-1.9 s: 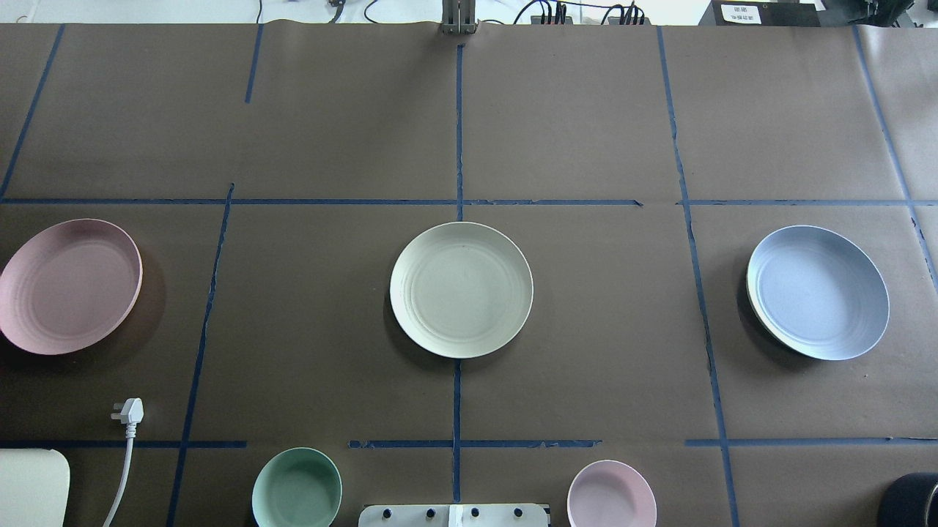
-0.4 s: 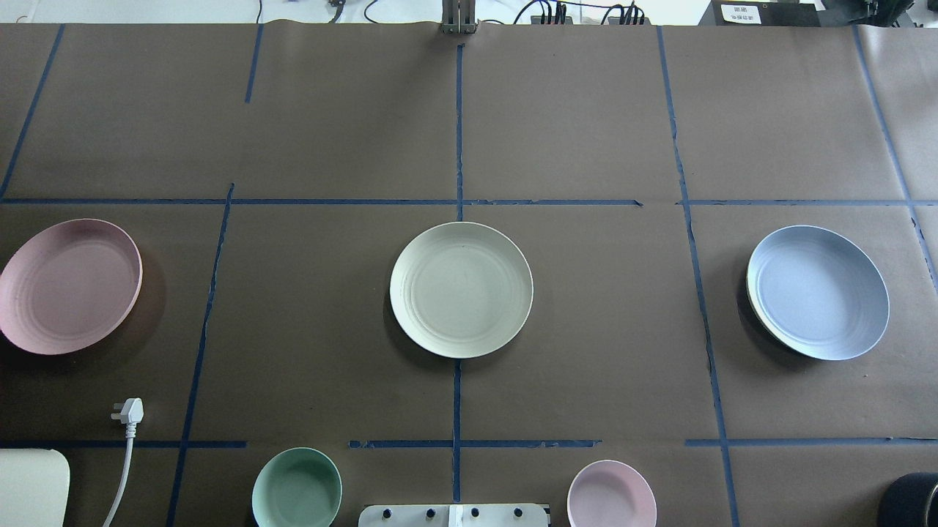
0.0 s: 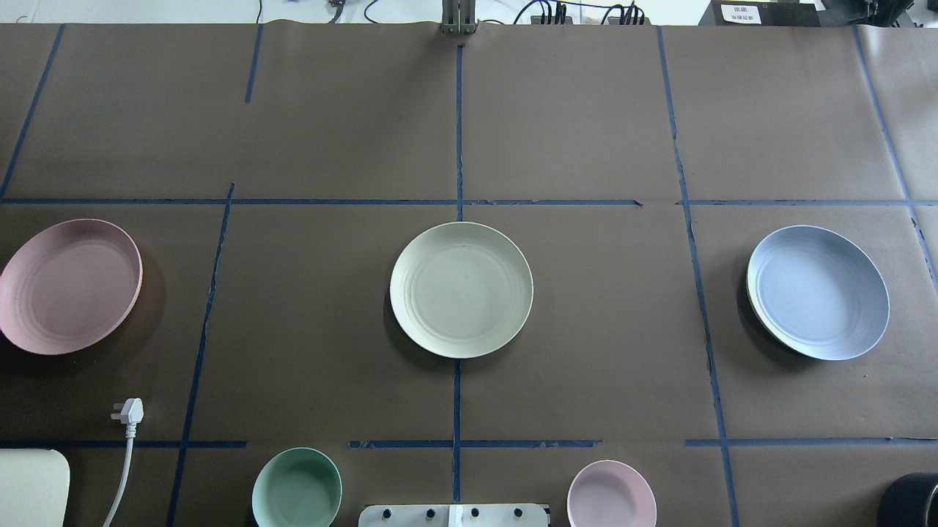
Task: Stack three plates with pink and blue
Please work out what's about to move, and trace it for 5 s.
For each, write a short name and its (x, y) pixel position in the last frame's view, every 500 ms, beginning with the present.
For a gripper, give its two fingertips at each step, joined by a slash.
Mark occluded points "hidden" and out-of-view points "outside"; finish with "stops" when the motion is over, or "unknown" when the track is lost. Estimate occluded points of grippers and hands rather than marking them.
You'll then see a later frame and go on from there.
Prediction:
pink plate: (69, 287) (71, 286) (89, 283) (250, 222) (441, 269) (465, 288) stops
light blue plate: (818, 293) (818, 293) (818, 293) (818, 293) (818, 293) (818, 293) (818, 293) (818, 293) (801, 288) (742, 271) (683, 254)
robot's left gripper: outside outside/(23, 288) (23, 278)/(29, 279) (187, 218)/(189, 217) (366, 272)/(368, 271) (386, 290)/(406, 288) (330, 266)/(379, 259) (304, 260)/(353, 252) stops
robot's right gripper: outside outside outside outside outside outside outside (883, 261)/(927, 256) (857, 282)/(900, 280) (856, 290)/(886, 288) (816, 269)/(818, 269)

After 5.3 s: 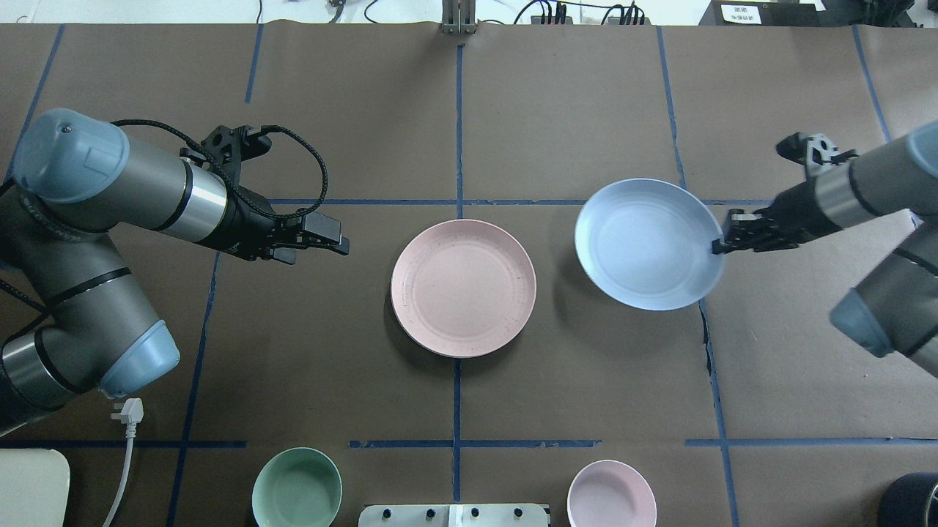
light blue plate: (649, 244) (540, 255) (462, 269) (462, 284) stops
robot's left gripper: (297, 258)/(346, 250) (295, 255)/(344, 246) (295, 254)/(344, 246) (263, 255)/(312, 247) (132, 218)/(184, 220) outside/(2, 184) outside outside outside outside outside
robot's right gripper: (708, 249)/(711, 249) (548, 265)/(551, 266) (529, 283)/(532, 284) (545, 279)/(568, 290) (723, 226)/(767, 248) (890, 201)/outside outside outside outside outside outside

